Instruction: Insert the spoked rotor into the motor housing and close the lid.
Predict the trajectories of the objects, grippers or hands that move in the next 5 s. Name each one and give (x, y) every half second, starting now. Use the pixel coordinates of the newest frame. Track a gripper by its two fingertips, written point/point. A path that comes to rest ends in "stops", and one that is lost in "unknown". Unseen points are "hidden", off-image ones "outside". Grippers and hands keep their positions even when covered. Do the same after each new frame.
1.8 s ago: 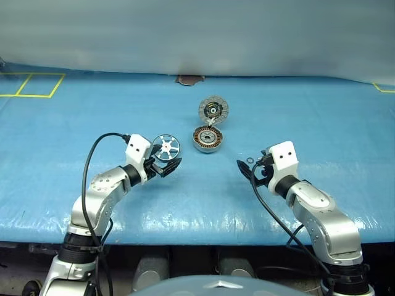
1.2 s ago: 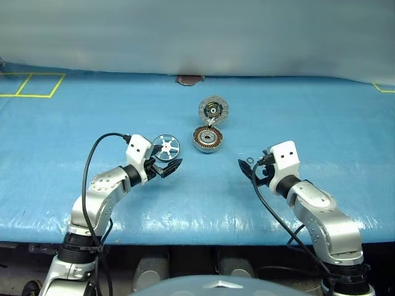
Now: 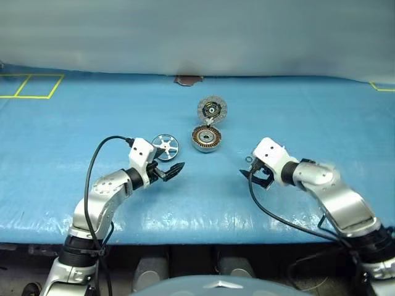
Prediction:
motor housing with hinged lid: (209, 125) (209, 125) (208, 124) (207, 124) (207, 124) (207, 124) (207, 125) (210, 126) (206, 140) (198, 151) (191, 162)
right gripper: (239, 170)/(254, 153) (224, 159)/(230, 138) (215, 154)/(217, 131) (209, 154)/(211, 130) (208, 152)/(211, 132) (208, 151)/(210, 134) (208, 149)/(210, 136) (210, 152)/(212, 139) (207, 166)/(206, 153) (202, 176)/(200, 164) (198, 185)/(194, 174)

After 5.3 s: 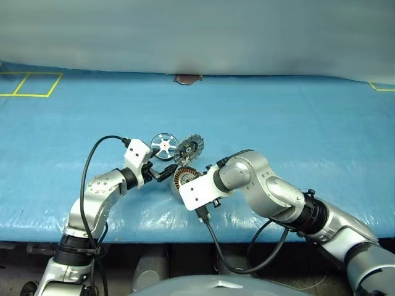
motor housing with hinged lid: (187, 168) (186, 167) (187, 166) (185, 164) (178, 167) stops
left gripper: (160, 150)/(178, 164) (156, 155)/(173, 174) (162, 171)/(172, 197) (163, 169)/(173, 195) (165, 166)/(175, 192) (169, 164)/(180, 190) (179, 163)/(188, 190) (182, 165)/(191, 192) (181, 165)/(190, 191) stops
right gripper: (195, 191)/(190, 181) (194, 189)/(189, 179) (195, 187)/(190, 177) (194, 188)/(191, 174) (194, 188)/(193, 167) (211, 172)/(215, 150) (254, 154)/(271, 152) (248, 160)/(260, 160) (245, 157)/(253, 157) stops

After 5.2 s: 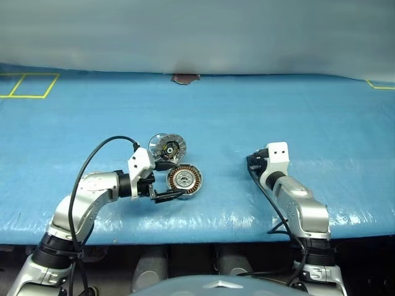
small metal ring: (248, 158) (220, 156) (198, 161) (187, 171) (184, 177) stops
left gripper: (177, 165)/(186, 191) (173, 166)/(181, 193) (166, 169)/(174, 195) (162, 168)/(169, 193) (162, 166)/(169, 191) (163, 166)/(170, 191) (163, 166)/(171, 191) stops
right gripper: (247, 159)/(250, 156) (218, 157)/(221, 154) (197, 163)/(199, 159) (185, 172)/(188, 169) (182, 178)/(185, 175) (182, 181)/(185, 178) (182, 180)/(184, 177) (181, 180)/(184, 177) (178, 181)/(183, 176) (181, 173)/(183, 171) (184, 172)/(186, 170)

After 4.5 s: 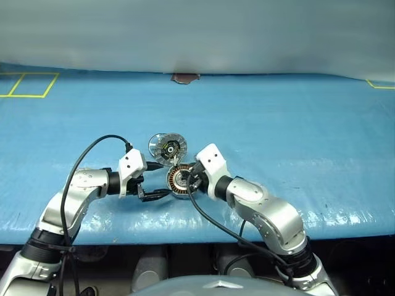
left gripper: (164, 166)/(173, 191) (165, 166)/(173, 191) (165, 166)/(173, 191) (165, 164)/(173, 189) (165, 164)/(173, 189) (165, 164)/(173, 189) (165, 164)/(173, 188) (161, 161)/(172, 183) (153, 159)/(166, 176) (148, 145)/(161, 163) (148, 132)/(159, 154)
right gripper: (181, 173)/(183, 171) (184, 172)/(186, 170) (181, 179)/(183, 176) (181, 167)/(184, 165) (180, 175)/(183, 173) (181, 178)/(183, 175) (181, 177)/(184, 174) (191, 167)/(194, 164) (203, 160)/(206, 157) (208, 161)/(211, 158) (212, 162)/(214, 159)

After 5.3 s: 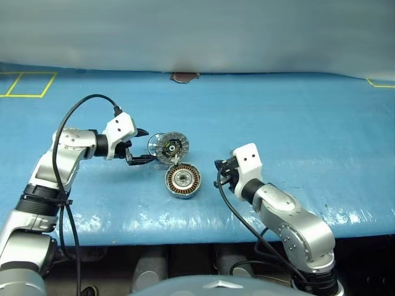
left gripper: (149, 134)/(157, 157) (153, 139)/(162, 162) (155, 142)/(164, 163) (153, 137)/(161, 157) (150, 133)/(158, 152) (150, 134)/(158, 151) (151, 136)/(158, 154) (150, 136)/(157, 153) (150, 133)/(157, 149) (149, 131)/(156, 145) (152, 130)/(159, 150)

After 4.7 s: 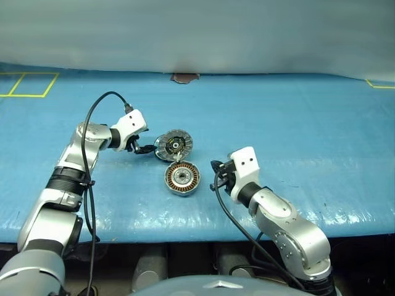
left gripper: (149, 129)/(157, 147) (154, 131)/(160, 151) (159, 133)/(163, 155) (156, 135)/(162, 156) (155, 136)/(161, 153) (153, 137)/(157, 149) (152, 138)/(154, 145) (152, 135)/(156, 147) (153, 132)/(159, 150) (154, 131)/(160, 151) (157, 130)/(161, 152)

